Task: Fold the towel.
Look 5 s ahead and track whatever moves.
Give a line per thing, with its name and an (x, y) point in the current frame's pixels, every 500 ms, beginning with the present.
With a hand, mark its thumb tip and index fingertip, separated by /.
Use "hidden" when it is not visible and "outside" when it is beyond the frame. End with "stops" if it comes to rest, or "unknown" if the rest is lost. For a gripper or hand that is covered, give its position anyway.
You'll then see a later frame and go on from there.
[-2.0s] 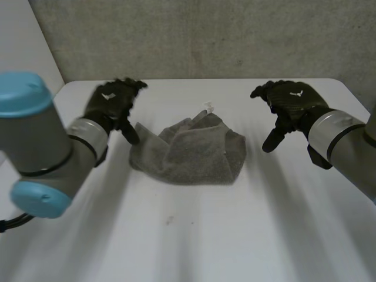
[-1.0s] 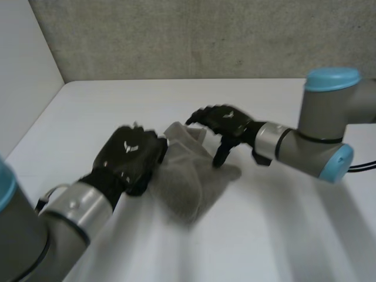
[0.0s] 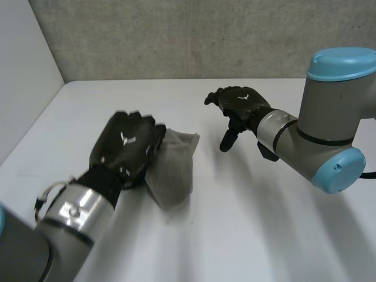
gray towel: (164, 167) (157, 198) (154, 204) (154, 204) (155, 196) (203, 169) (214, 166) (214, 168) (216, 171) (219, 176) (217, 146)
left hand: (150, 170)/(162, 138) (122, 199)/(144, 144) (91, 193)/(107, 153) (80, 192)/(94, 152) (81, 193)/(96, 151) (123, 201)/(145, 157) (151, 178)/(170, 147) (164, 164)/(178, 146) (151, 157)/(161, 144) (124, 146)/(132, 136) (114, 103)/(122, 91)
right hand: (223, 150)/(206, 103) (236, 172)/(212, 127) (222, 206)/(192, 163) (174, 231)/(142, 191) (169, 176)/(151, 152) (256, 136)/(246, 117) (279, 150)/(269, 132) (280, 160)/(270, 142) (292, 159)/(283, 142) (312, 159)/(302, 144) (314, 112)/(307, 97)

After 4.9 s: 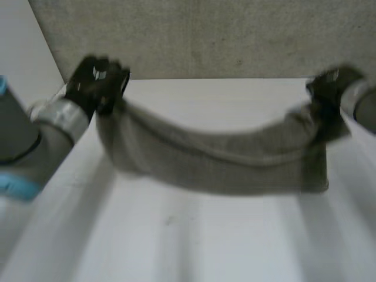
gray towel: (217, 154) (215, 114) (208, 141) (197, 143) (193, 137) (191, 131) (230, 175) (211, 103) (202, 104) (212, 147) (211, 148)
left hand: (115, 104)/(123, 92) (110, 97)/(116, 86) (112, 139)/(117, 130) (117, 103)/(126, 94) (109, 78)/(120, 69) (96, 62)/(110, 53) (112, 130)/(122, 121) (102, 86)/(109, 75) (102, 94)/(108, 84) (111, 133)/(117, 125) (111, 131)/(117, 124)
right hand: (318, 112)/(311, 97) (298, 114)/(293, 98) (300, 160)/(291, 129) (277, 175)/(263, 127) (282, 161)/(272, 123) (297, 142)/(292, 119) (294, 163)/(283, 145) (285, 102)/(270, 83) (280, 113)/(259, 87) (278, 167)/(258, 136) (276, 190)/(265, 158)

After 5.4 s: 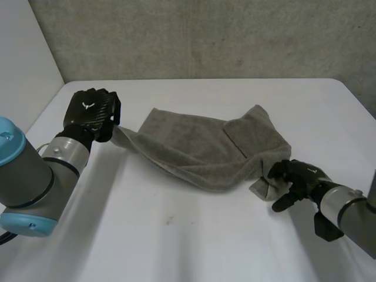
gray towel: (210, 149) (208, 146) (212, 150) (213, 163) (210, 179) (210, 179) (210, 178) (211, 177) (212, 175) (222, 164) (213, 173)
left hand: (111, 130)/(117, 123) (112, 132)/(118, 125) (72, 126)/(80, 120) (71, 150)/(82, 136) (109, 209)/(127, 174) (117, 237)/(139, 192) (120, 236)/(139, 199) (122, 223)/(139, 189) (126, 216)/(139, 197) (108, 169)/(119, 148) (89, 184)/(99, 172)
right hand: (275, 209)/(270, 176) (271, 189)/(269, 161) (317, 157)/(308, 142) (331, 158)/(316, 149) (306, 188)/(290, 175) (301, 190)/(287, 176) (298, 195)/(285, 181) (297, 196)/(284, 183) (297, 198)/(284, 184) (314, 159)/(301, 145) (325, 192)/(310, 182)

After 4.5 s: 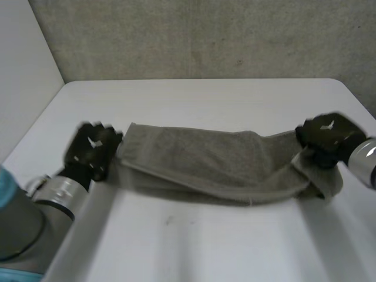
gray towel: (222, 164) (213, 173) (216, 38) (210, 74) (204, 111) (199, 139) (198, 136) (201, 136) (212, 141) (214, 94) (199, 84)
left hand: (108, 169)/(119, 148) (89, 184)/(99, 172) outside outside outside (84, 93)/(92, 85) (82, 95)/(89, 87) (82, 96)/(89, 88) (86, 96)/(94, 86) (72, 19)/(81, 9) (88, 92)/(94, 81)
right hand: (314, 159)/(301, 145) (325, 192)/(310, 182) outside outside outside (295, 200)/(287, 164) (296, 186)/(290, 164) (304, 159)/(298, 144) (319, 110)/(311, 95) (351, 7)/(338, 0) (300, 86)/(287, 69)

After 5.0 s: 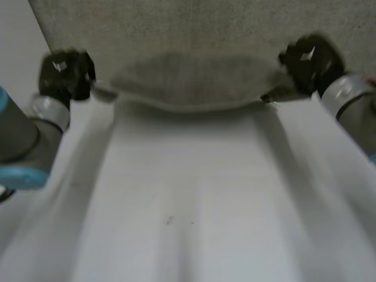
gray towel: (199, 84) (199, 147) (202, 160) (203, 150) (203, 150) (203, 150) (226, 154) (236, 159) (214, 164) (197, 169) (199, 171)
left hand: (88, 92)/(94, 81) (73, 155)/(81, 148) (89, 144)/(96, 136) (112, 124)/(121, 95) (114, 133)/(124, 84) (111, 148)/(120, 91) (111, 160)/(120, 101) (110, 162)/(119, 102) (138, 154)/(148, 95) (168, 157)/(179, 100) (172, 184)/(182, 132)
right hand: (300, 86)/(287, 69) (316, 162)/(297, 149) (302, 154)/(289, 141) (286, 123)/(275, 100) (298, 140)/(283, 104) (311, 171)/(298, 137) (343, 166)/(336, 145) (275, 147)/(262, 128) (218, 158)/(199, 122) (222, 176)/(202, 127) (225, 180)/(208, 137)

